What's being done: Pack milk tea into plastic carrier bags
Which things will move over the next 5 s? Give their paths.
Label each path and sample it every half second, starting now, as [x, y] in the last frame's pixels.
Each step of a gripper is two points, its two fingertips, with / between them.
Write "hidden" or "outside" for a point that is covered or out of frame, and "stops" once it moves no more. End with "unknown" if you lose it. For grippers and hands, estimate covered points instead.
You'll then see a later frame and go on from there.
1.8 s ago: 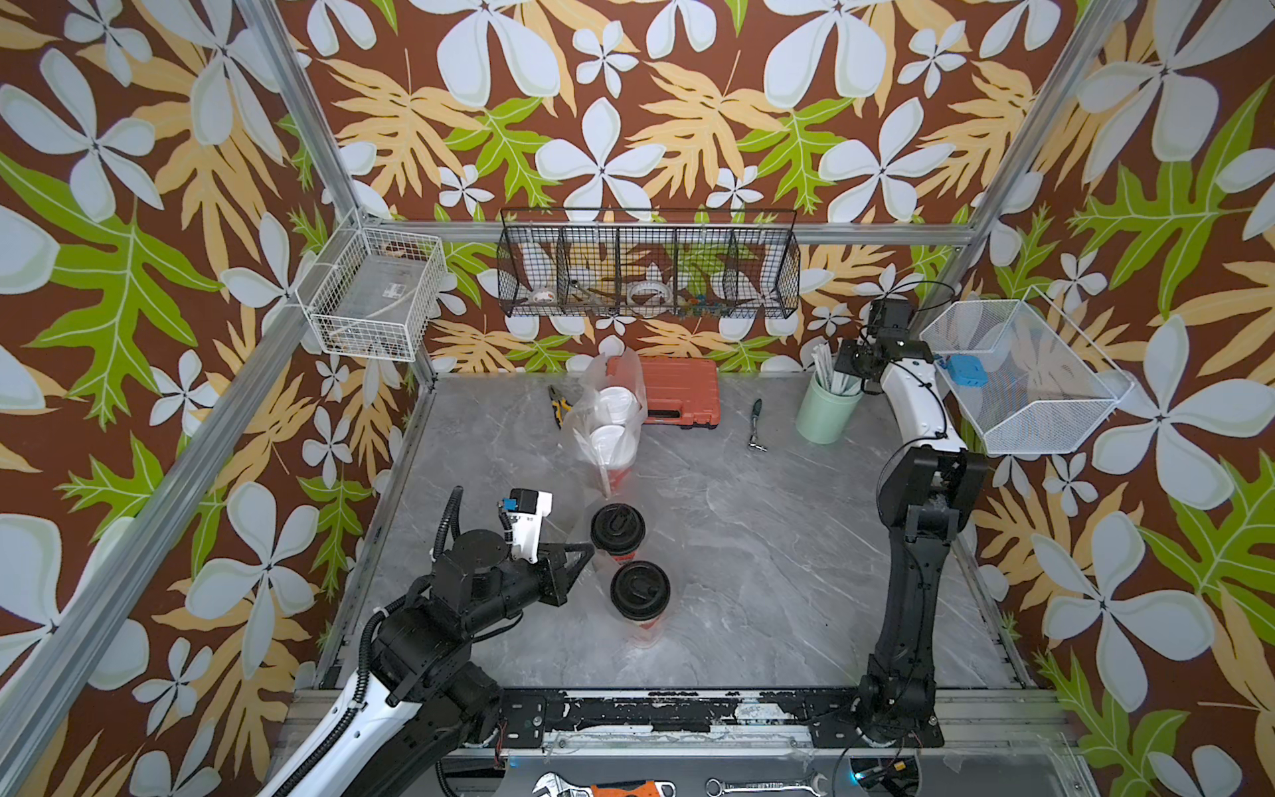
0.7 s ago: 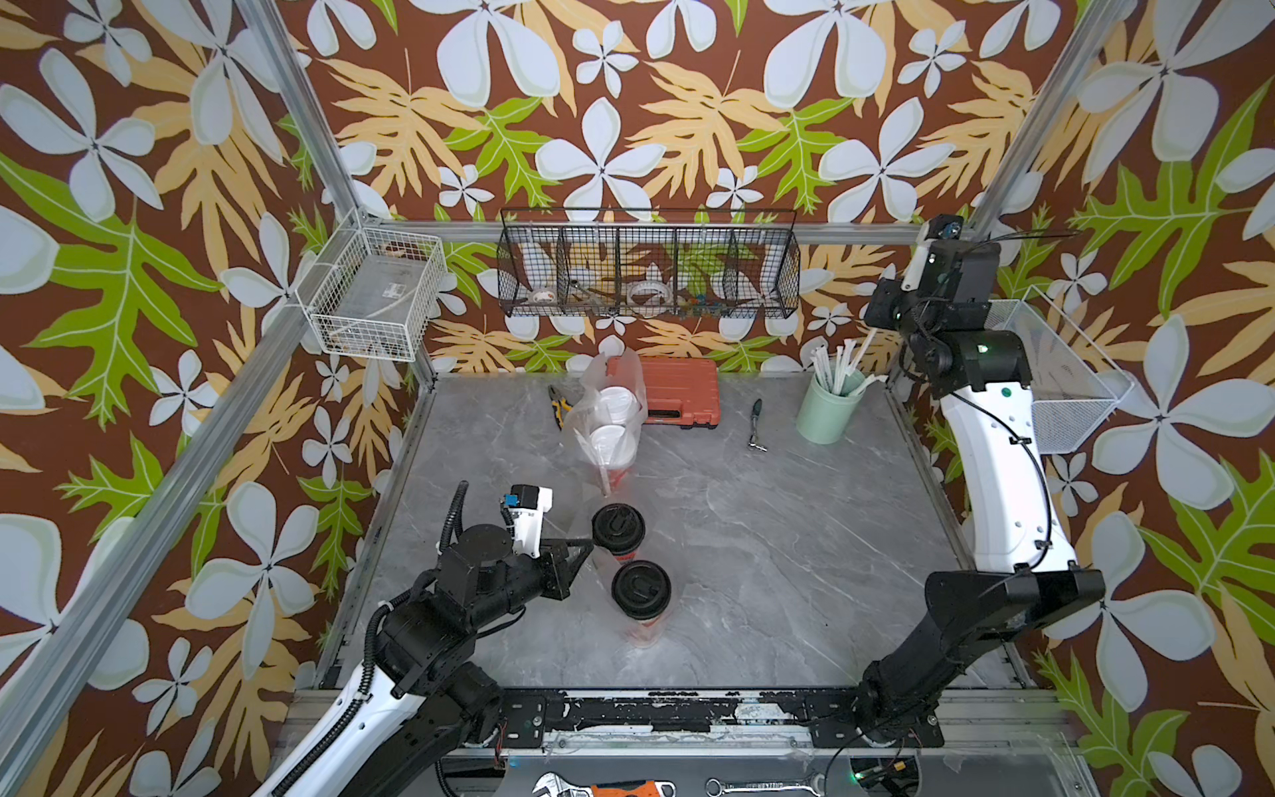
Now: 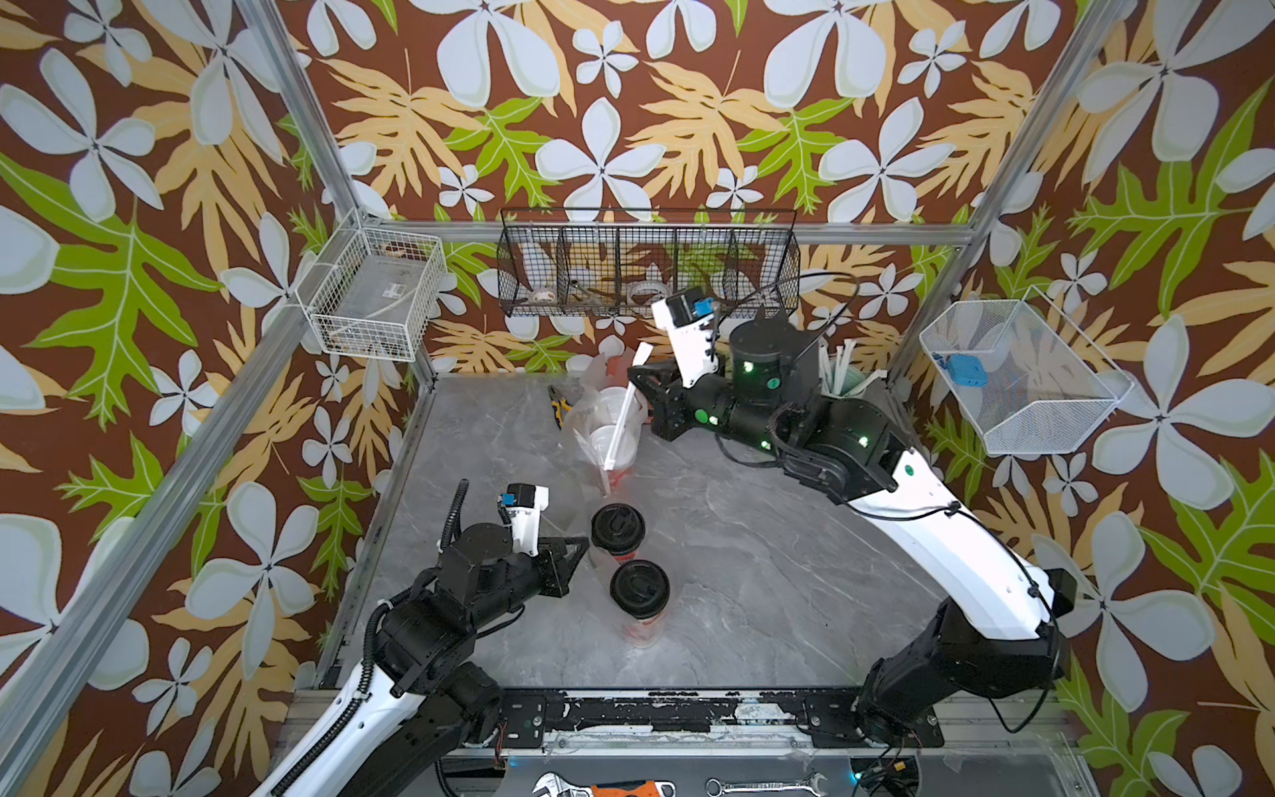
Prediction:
white wrapped straw: [626, 408] [612, 443] [600, 470] [599, 482] [608, 492] stops
robot's right gripper: [629, 373]/[630, 373] [612, 437]/[613, 437] [598, 437]/[599, 437] [594, 454]/[595, 454] [612, 442]/[612, 442] [596, 476]/[597, 475] [595, 460]/[606, 450] [589, 452]/[590, 450] [595, 472]/[596, 471] [587, 453]/[596, 446] [586, 451]/[593, 445]

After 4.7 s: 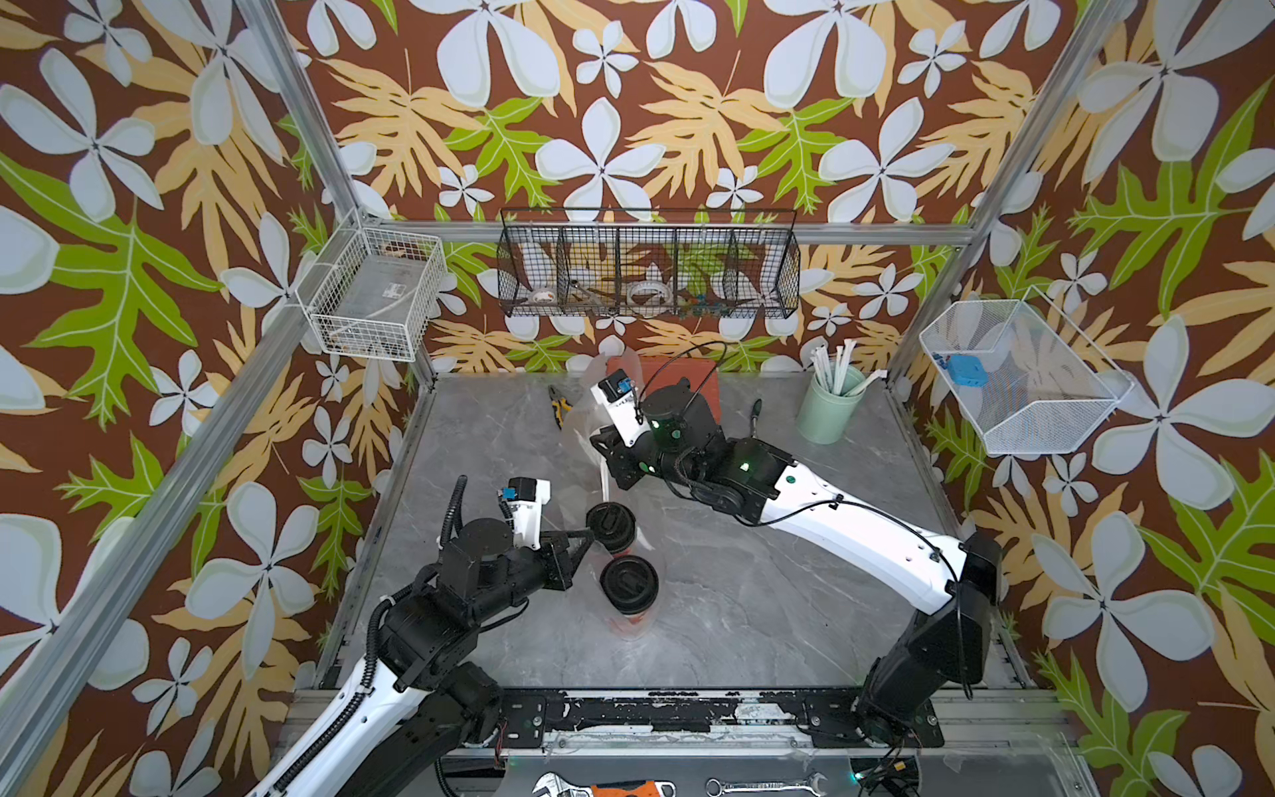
white wrapped straw: [835, 387] [835, 387] [835, 387] [835, 387] hidden [835, 387] [835, 387] [835, 387] [845, 373] [855, 359] [869, 329]
robot's right gripper: [592, 441]/[600, 435] [589, 455]/[592, 453] [594, 468]/[596, 467] [615, 416]/[626, 410] [781, 369]/[794, 369] [845, 362]/[857, 364] [832, 348]/[842, 350] [832, 356]/[839, 357] [835, 354]/[836, 354] [853, 331]/[854, 332] [888, 275]/[889, 275]

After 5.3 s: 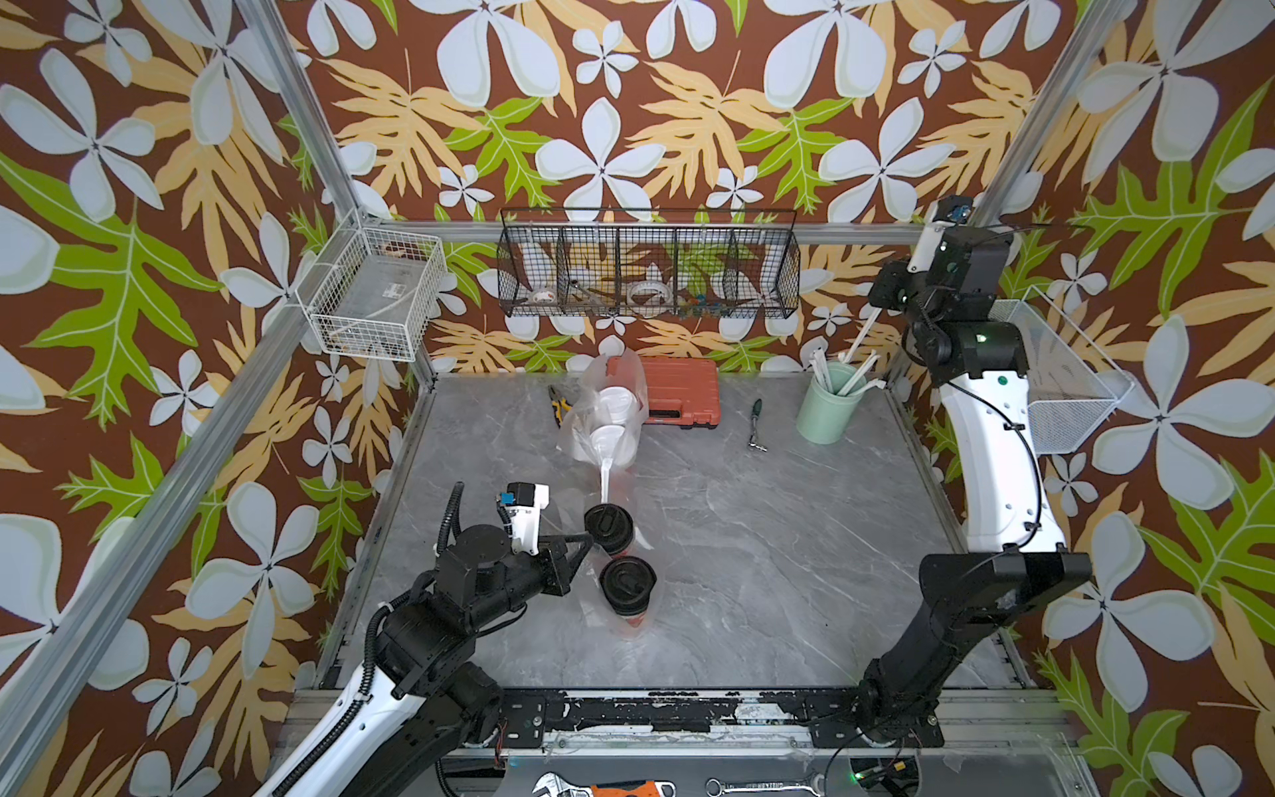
white wrapped straw: [871, 323] [747, 353] [683, 430] [618, 507] [603, 526] [601, 530] [600, 544] [600, 559] stops
robot's right gripper: [893, 263]/[894, 263] [760, 297]/[761, 297] [623, 414]/[624, 413] [598, 469]/[599, 469] [589, 490]/[590, 489] [591, 483]/[592, 482] [575, 492]/[576, 491] [582, 521]/[583, 520] [591, 544]/[597, 537] [587, 525]/[597, 514] [596, 511]/[605, 503]

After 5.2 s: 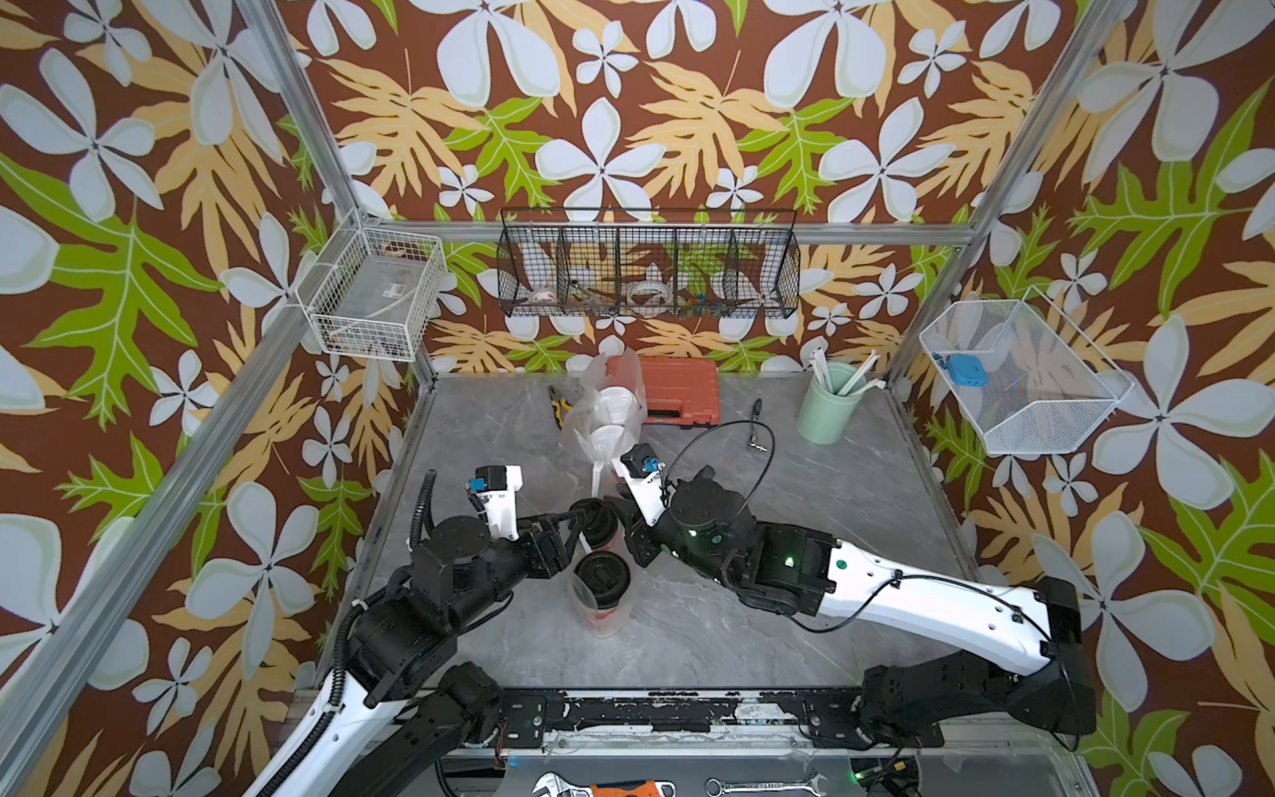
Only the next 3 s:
robot's left gripper: [558, 516]/[584, 514] [547, 528]/[579, 524] [504, 494]/[557, 487] [437, 509]/[494, 486] [437, 538]/[482, 507] [460, 506]/[510, 492] [474, 491]/[524, 482]
robot's right gripper: [606, 499]/[616, 490] [615, 492]/[625, 484] [663, 451]/[693, 436] [806, 451]/[864, 457] [863, 505]/[917, 522] [838, 494]/[892, 506] [818, 486]/[870, 491]

